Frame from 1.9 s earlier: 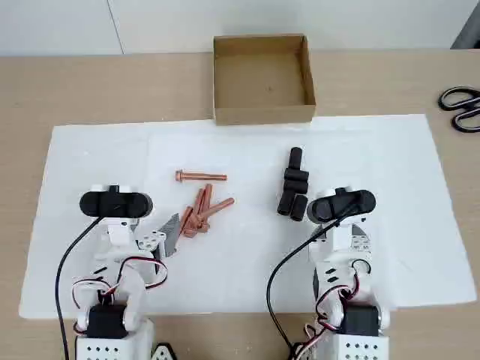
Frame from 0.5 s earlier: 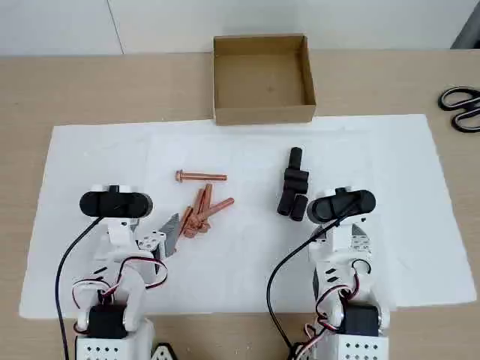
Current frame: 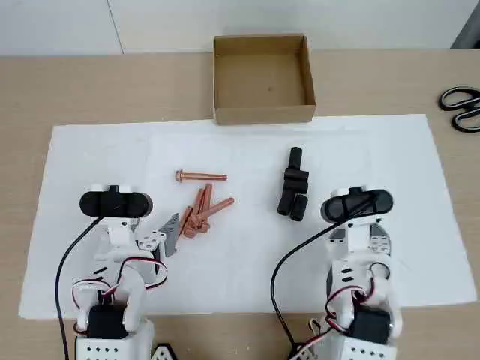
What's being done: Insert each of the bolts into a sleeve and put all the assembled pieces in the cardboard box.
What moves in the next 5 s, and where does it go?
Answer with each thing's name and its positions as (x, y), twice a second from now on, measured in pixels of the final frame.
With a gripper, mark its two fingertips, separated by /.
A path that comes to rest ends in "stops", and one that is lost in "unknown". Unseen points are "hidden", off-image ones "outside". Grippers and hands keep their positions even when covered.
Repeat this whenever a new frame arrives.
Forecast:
right gripper: (341, 214)/(353, 213) (367, 213)/(381, 211) (353, 183)/(367, 182) (333, 171)/(349, 170) (304, 187)/(324, 185) (298, 184)/(323, 184) (292, 201)/(318, 199) (289, 205)/(315, 205) (288, 205)/(314, 205) (287, 207)/(313, 207) (286, 210)/(312, 211)

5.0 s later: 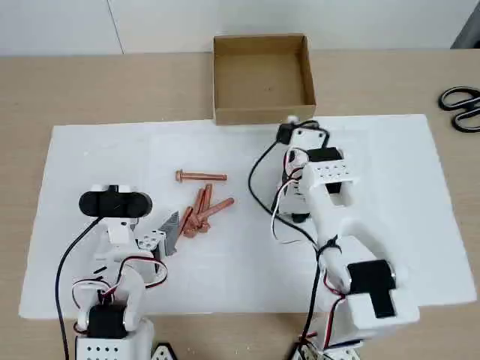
black sleeve: (301, 211) hidden hidden hidden hidden hidden hidden hidden (329, 202) stops
left gripper: (132, 211)/(178, 212) (132, 211)/(178, 212) (132, 211)/(178, 212) (132, 211)/(178, 212) (132, 211)/(178, 212) (132, 211)/(178, 212) (126, 206)/(172, 208) (117, 197)/(163, 200) (114, 189)/(158, 193) (134, 179)/(170, 189) (155, 170)/(181, 186)
right gripper: (286, 210)/(312, 211) (298, 210)/(323, 211) (300, 223)/(326, 227) (298, 223)/(323, 229) (302, 223)/(323, 228) (306, 223)/(323, 227) (310, 218)/(326, 222) (314, 210)/(330, 214) (317, 203)/(334, 207) stops

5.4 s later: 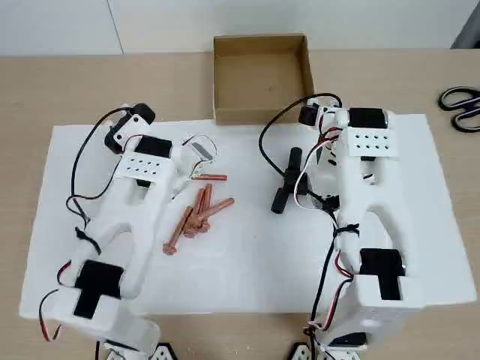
copper bolt: (200, 176) (200, 178) (200, 178) (200, 178) (200, 178) (200, 178) (199, 177) (202, 174) (205, 170) (189, 172) (176, 182)
left gripper: (172, 163)/(191, 183) (177, 167)/(190, 184) (180, 169)/(189, 185) (181, 169)/(188, 185) (181, 169)/(186, 183) (182, 168)/(184, 180) (186, 166)/(184, 176) (194, 161)/(191, 170) (197, 158)/(199, 162) (184, 161)/(193, 160) (173, 168)/(182, 169)

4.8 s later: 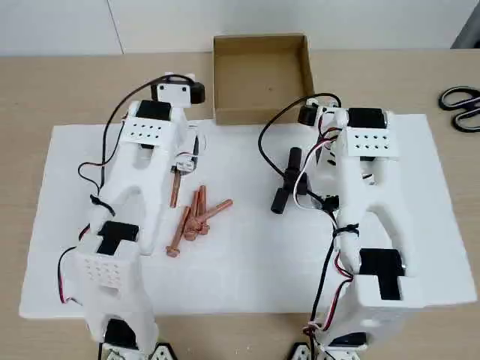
black sleeve: (329, 202) hidden hidden hidden hidden (284, 187) (269, 190) (267, 200) (268, 200) (266, 201) (259, 204)
copper bolt: (176, 182) (172, 167) (169, 164) (168, 173) (164, 176) (167, 163) (194, 168) hidden hidden (233, 144) (242, 153)
left gripper: (173, 169)/(182, 169) (169, 155)/(178, 156) (166, 152)/(175, 153) (165, 162)/(174, 163) (161, 164)/(170, 166) (164, 152)/(173, 153) (194, 152)/(203, 154) (202, 129)/(211, 131) (205, 132)/(214, 133) (228, 141)/(238, 142) (237, 149)/(247, 151)
right gripper: (317, 203)/(334, 207) (325, 178)/(342, 178) (327, 173)/(344, 171) (321, 195)/(339, 190) (317, 202)/(334, 197) (277, 191)/(293, 184) (261, 194)/(277, 187) (258, 203)/(275, 196) (259, 204)/(275, 196) (257, 205)/(274, 197) (250, 208)/(267, 200)

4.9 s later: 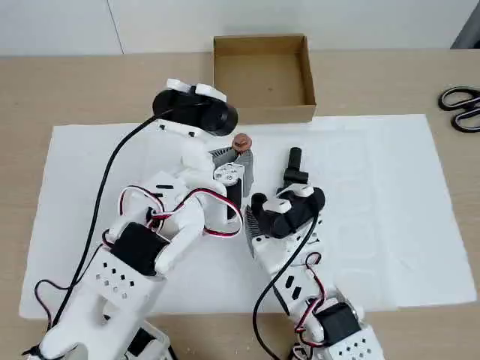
copper bolt: (241, 151) (244, 157) (251, 164) (251, 169) (252, 170) (254, 175) (257, 185) (256, 196) (258, 200) (259, 204) (258, 204)
left gripper: (236, 148)/(247, 150) (239, 154)/(249, 156) (246, 159)/(257, 163) (245, 164)/(256, 168) (246, 166)/(257, 170) (249, 170)/(259, 174) (251, 181)/(261, 184) (251, 191)/(260, 195) (253, 196)/(263, 200) (253, 201)/(266, 205) (223, 196)/(245, 203)

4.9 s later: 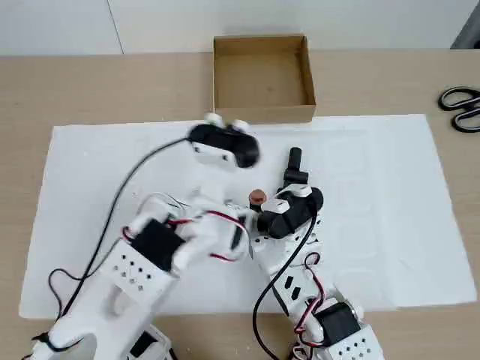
black sleeve: (257, 205) (263, 203) (300, 192) (324, 161) hidden hidden hidden hidden hidden hidden hidden
copper bolt: (257, 205) (263, 202) (300, 191) (324, 159) hidden hidden hidden hidden hidden hidden hidden
left gripper: (234, 202)/(256, 210) (177, 175)/(201, 176) (84, 188)/(110, 180) (74, 202)/(100, 199) (78, 209)/(103, 206) (82, 214)/(106, 210) (83, 214)/(107, 211) stops
right gripper: (249, 209)/(265, 201) (254, 207)/(271, 200) (291, 195)/(308, 189) (311, 153)/(328, 147) (293, 96)/(307, 92) (277, 66)/(290, 63) (267, 75)/(282, 72) (266, 72)/(290, 67) (264, 68)/(291, 62) (269, 62)/(295, 57) (276, 85)/(301, 83)

